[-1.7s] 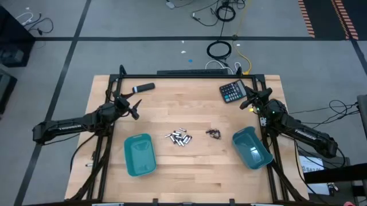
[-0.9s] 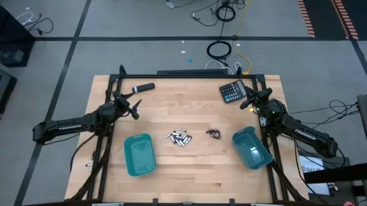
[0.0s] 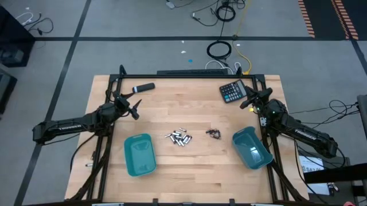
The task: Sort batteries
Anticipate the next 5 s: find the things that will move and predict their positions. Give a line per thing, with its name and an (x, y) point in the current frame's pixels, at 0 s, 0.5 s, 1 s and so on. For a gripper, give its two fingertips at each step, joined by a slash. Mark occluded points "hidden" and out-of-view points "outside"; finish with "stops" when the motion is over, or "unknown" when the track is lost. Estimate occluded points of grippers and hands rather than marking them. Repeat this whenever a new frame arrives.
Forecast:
green plastic tray: (140, 154) (140, 154) (140, 154) (140, 154) (140, 154) (140, 154) (140, 154) (140, 152) (138, 150) (137, 145) (137, 136)
robot's left gripper: (136, 93)/(142, 100) (136, 93)/(142, 100) (136, 94)/(142, 100) (136, 93)/(142, 98) (138, 90)/(142, 97) (143, 98)/(146, 106) (143, 117)/(146, 126) (138, 131)/(141, 140) (135, 122)/(137, 131) (135, 120)/(137, 128) (133, 110)/(137, 118)
robot's right gripper: (245, 86)/(245, 86) (250, 81)/(250, 81) (240, 90)/(240, 90) (234, 95)/(236, 92) (227, 92)/(229, 88) (220, 104)/(221, 101) (215, 117)/(217, 112) (216, 119)/(218, 114) (217, 118)/(219, 114) (217, 116)/(219, 112) (218, 106)/(221, 102)

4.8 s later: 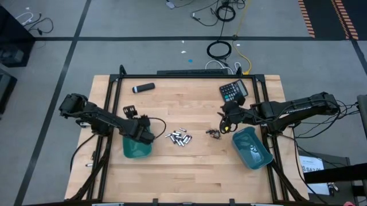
robot's left gripper: (134, 112)/(137, 120) (133, 109)/(137, 117) (173, 127)/(176, 137) (178, 130)/(182, 140) (175, 128)/(180, 138) (175, 129)/(179, 138) (174, 129)/(179, 138) (176, 130)/(180, 140) (176, 134)/(180, 144) stops
robot's right gripper: (218, 112)/(220, 107) (214, 113)/(216, 108) (212, 139)/(212, 134) (219, 143)/(219, 138) (215, 141)/(215, 137) (215, 139)/(215, 135) (215, 140)/(215, 136) (216, 139)/(216, 138) (241, 139)/(241, 138) (246, 145)/(247, 138) (242, 135)/(243, 128)

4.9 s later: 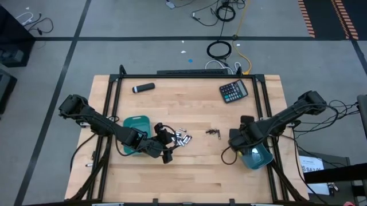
blue plastic tray: (252, 148) (250, 146) (249, 145) (245, 141) (241, 138) stops
robot's left gripper: (177, 136)/(180, 145) (176, 135)/(179, 145) (176, 135)/(179, 145) (175, 135)/(178, 145) (174, 135)/(177, 145) (174, 137)/(177, 147) (172, 145)/(174, 156) (168, 145)/(170, 155) stops
robot's right gripper: (243, 138)/(243, 131) (241, 147)/(241, 142) (237, 138)/(237, 135) (234, 130)/(235, 127) (225, 134)/(226, 131) (219, 129)/(220, 125) (208, 137)/(207, 132) (206, 134)/(206, 130) (207, 134)/(206, 129) (206, 132)/(206, 131) (208, 126)/(208, 126)

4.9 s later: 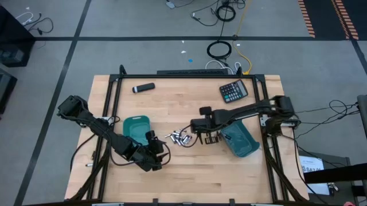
robot's right gripper: (204, 126)/(204, 126) (229, 128)/(229, 127) (226, 136)/(227, 128) (217, 145)/(214, 135) (216, 144)/(212, 134) (217, 143)/(214, 134) (217, 142)/(214, 133) (213, 140)/(211, 132) (211, 139)/(210, 138) (219, 136)/(219, 135) (233, 133)/(234, 126)

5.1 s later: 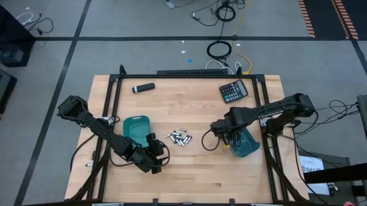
robot's right gripper: (234, 133)/(235, 125) (217, 141)/(215, 133) (219, 141)/(214, 134) (222, 140)/(217, 133) (220, 138)/(215, 134) (217, 136)/(215, 135) (209, 136)/(209, 136) (221, 143)/(220, 141) (227, 148)/(222, 142) (227, 145)/(226, 144) (218, 143)/(218, 143)

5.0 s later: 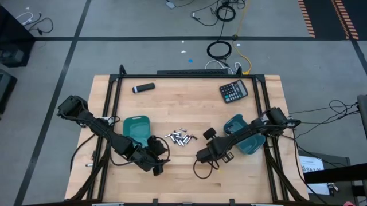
dark battery: (194, 137) (194, 137) (194, 137) (194, 137) (194, 137) hidden hidden hidden hidden hidden (238, 141)
silver battery: (188, 140) (188, 140) (188, 140) (188, 140) (188, 140) (188, 140) hidden (189, 151) (194, 157) hidden hidden
robot's left gripper: (168, 151)/(171, 160) (168, 151)/(171, 160) (168, 151)/(171, 160) (168, 150)/(170, 160) (169, 148)/(172, 157) (169, 147)/(171, 157) (169, 147)/(171, 156) (169, 147)/(171, 157) (177, 156)/(178, 165) stops
robot's right gripper: (218, 143)/(218, 143) (219, 134)/(219, 134) (235, 130)/(235, 130) (233, 131)/(234, 124) (200, 136)/(200, 130) (192, 137)/(192, 133) (194, 141)/(194, 138) (204, 133)/(204, 133) (234, 129)/(234, 129) (237, 141)/(239, 133) (213, 169)/(211, 160)

